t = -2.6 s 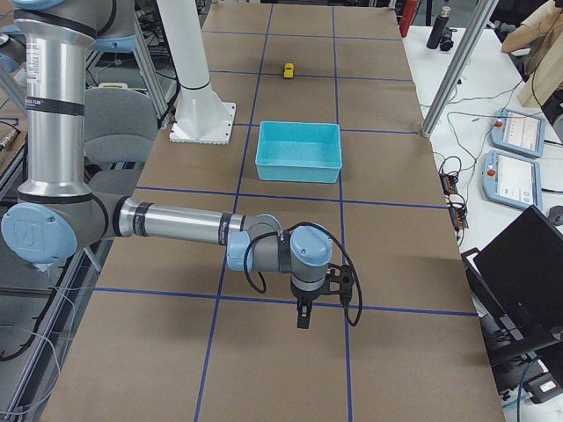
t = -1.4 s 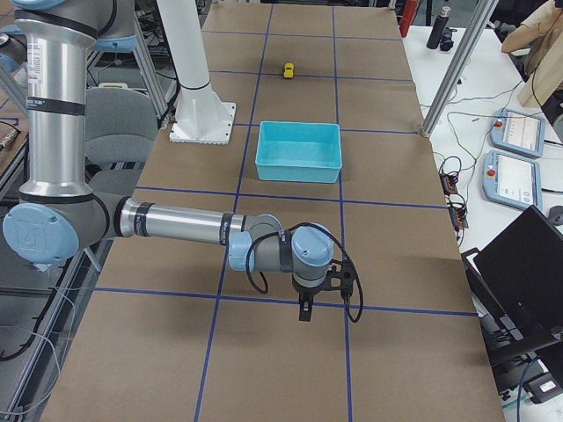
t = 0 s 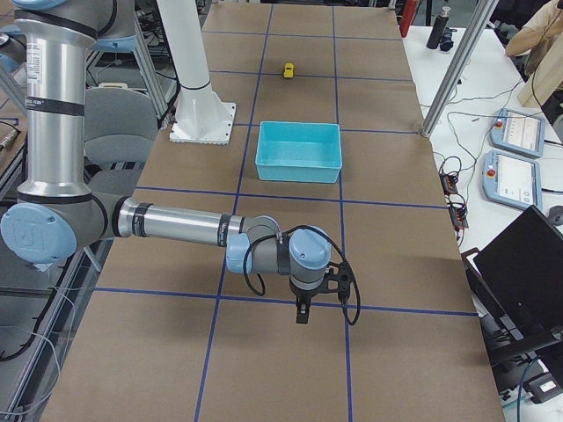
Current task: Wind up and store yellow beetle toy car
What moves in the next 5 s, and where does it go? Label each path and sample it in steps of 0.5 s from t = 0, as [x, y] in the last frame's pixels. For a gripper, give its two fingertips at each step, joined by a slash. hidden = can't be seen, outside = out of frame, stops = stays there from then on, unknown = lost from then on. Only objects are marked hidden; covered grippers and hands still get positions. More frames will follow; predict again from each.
robot's left gripper: [327, 0]/[322, 7] [320, 28]/[310, 34] [314, 44]/[298, 47] [309, 56]/[291, 56] [301, 63]/[283, 62] [294, 64]/[276, 64] [291, 64]/[274, 64] [291, 67]/[274, 66] [292, 70]/[276, 70] [293, 73]/[277, 72] [294, 76]/[278, 75]
robot's right gripper: [303, 284]/[301, 316] [303, 285]/[301, 316] [302, 289]/[299, 321] [302, 289]/[300, 321] [302, 289]/[299, 321] [298, 292]/[295, 323] stops

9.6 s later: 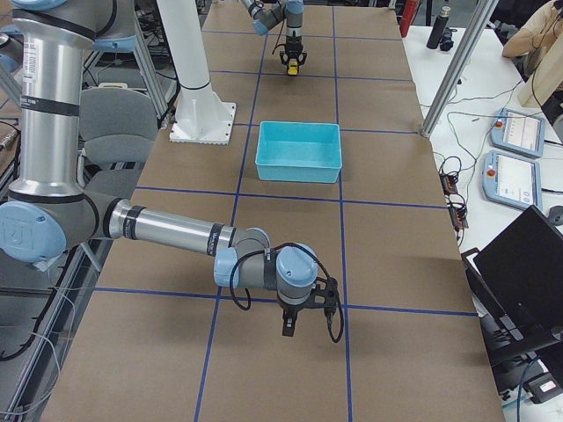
yellow beetle toy car: [293, 68] [293, 64] [294, 59] [293, 60] [291, 75] [289, 90] [288, 105] [287, 121] hidden hidden hidden
robot's left gripper: [294, 76]/[285, 76] [294, 71]/[285, 71] [294, 67]/[286, 67] [295, 64]/[286, 63] [295, 60]/[285, 60] [299, 57]/[284, 56] [305, 50]/[289, 51] [312, 38]/[299, 40] [322, 26]/[312, 30] [321, 14]/[315, 21] [318, 4]/[315, 11]
robot's right gripper: [292, 295]/[288, 327] [292, 295]/[288, 327] [289, 297]/[285, 328] [290, 296]/[286, 328] [290, 296]/[287, 328] [292, 294]/[289, 326] [292, 294]/[289, 326] [292, 294]/[288, 326] [303, 279]/[303, 310] [307, 223]/[317, 247] [311, 153]/[326, 170]

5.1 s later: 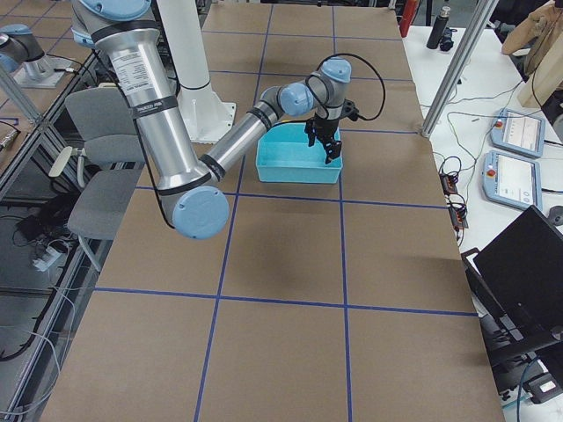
robot's right gripper: [311, 149]/[327, 165] [298, 122]/[315, 133] [286, 103]/[305, 111] [280, 107]/[299, 112] [275, 117]/[294, 117] [275, 121]/[295, 120] [276, 126]/[295, 125] [277, 125]/[297, 124] [278, 126]/[297, 125] [281, 127]/[296, 127] [283, 123]/[293, 123]

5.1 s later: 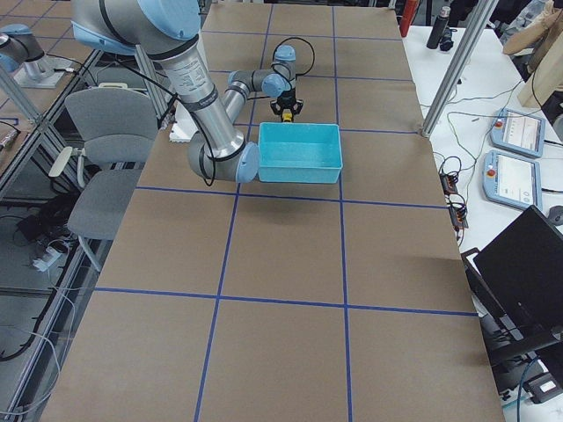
yellow beetle toy car: [287, 118] [292, 116] [297, 118] [303, 148] [297, 153] [292, 156] stops
robot's right gripper: [283, 121]/[292, 120] [280, 97]/[290, 98] [292, 116]/[303, 117] [298, 145]/[309, 145] [290, 154]/[300, 154] [287, 152]/[299, 153] [286, 143]/[307, 144] [293, 152]/[317, 157] [303, 213]/[326, 229] [308, 262]/[323, 288] [315, 274]/[316, 305]

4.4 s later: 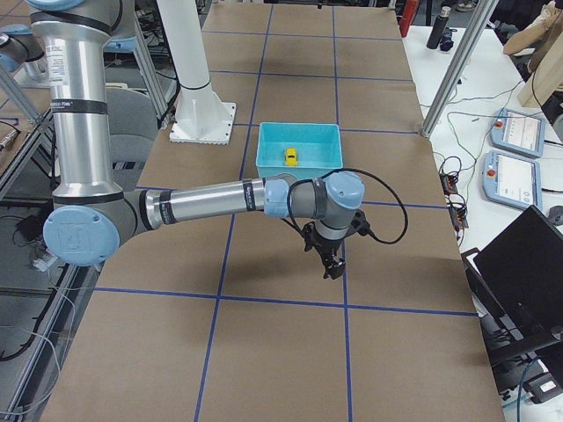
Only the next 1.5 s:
robot's right gripper: [308, 252]/[325, 277] [312, 273]/[318, 304] [322, 280]/[315, 310] [327, 284]/[318, 313]

